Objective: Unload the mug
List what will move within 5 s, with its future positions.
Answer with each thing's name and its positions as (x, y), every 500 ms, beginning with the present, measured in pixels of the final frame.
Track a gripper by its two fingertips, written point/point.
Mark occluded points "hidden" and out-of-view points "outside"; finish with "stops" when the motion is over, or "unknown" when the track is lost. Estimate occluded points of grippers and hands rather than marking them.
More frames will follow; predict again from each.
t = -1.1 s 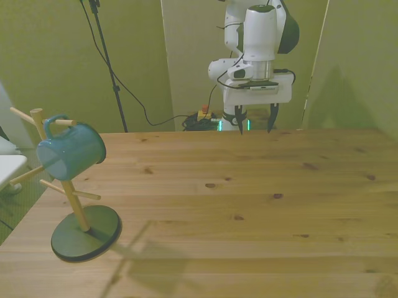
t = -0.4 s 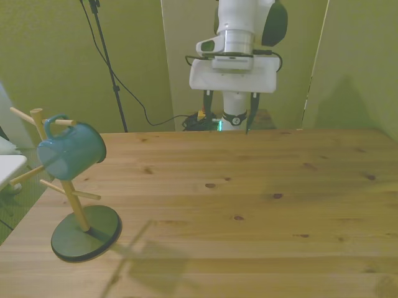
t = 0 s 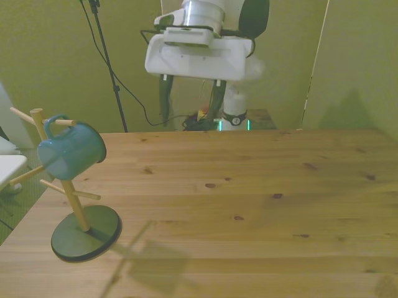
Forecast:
blue enamel mug: (72, 149) (72, 149) (72, 149) (72, 149) (73, 147) (72, 148) (71, 149) (71, 148) (76, 142) (92, 131) (159, 141)
gripper: (171, 124)/(208, 129) (144, 120)/(180, 127) (112, 132)/(144, 142) (98, 132)/(128, 143) (75, 141)/(101, 156) (71, 147)/(97, 163) (80, 151)/(96, 161) (90, 154)/(96, 158) (98, 152)/(99, 152) (110, 138)/(110, 138) (189, 169)/(189, 169)

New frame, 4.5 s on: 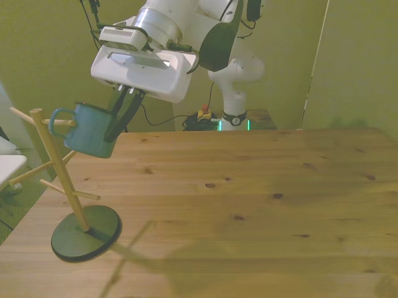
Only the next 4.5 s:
blue enamel mug: (86, 130) (153, 140) (220, 150) (241, 155) (234, 159) (232, 162) stops
gripper: (108, 138)/(108, 138) (171, 166)/(171, 166) (263, 166)/(263, 166) (255, 153)/(255, 153) (247, 161)/(247, 161) (245, 165)/(245, 165) (245, 166)/(245, 166) (244, 165)/(244, 165) (236, 159)/(246, 161) (220, 132)/(245, 135)

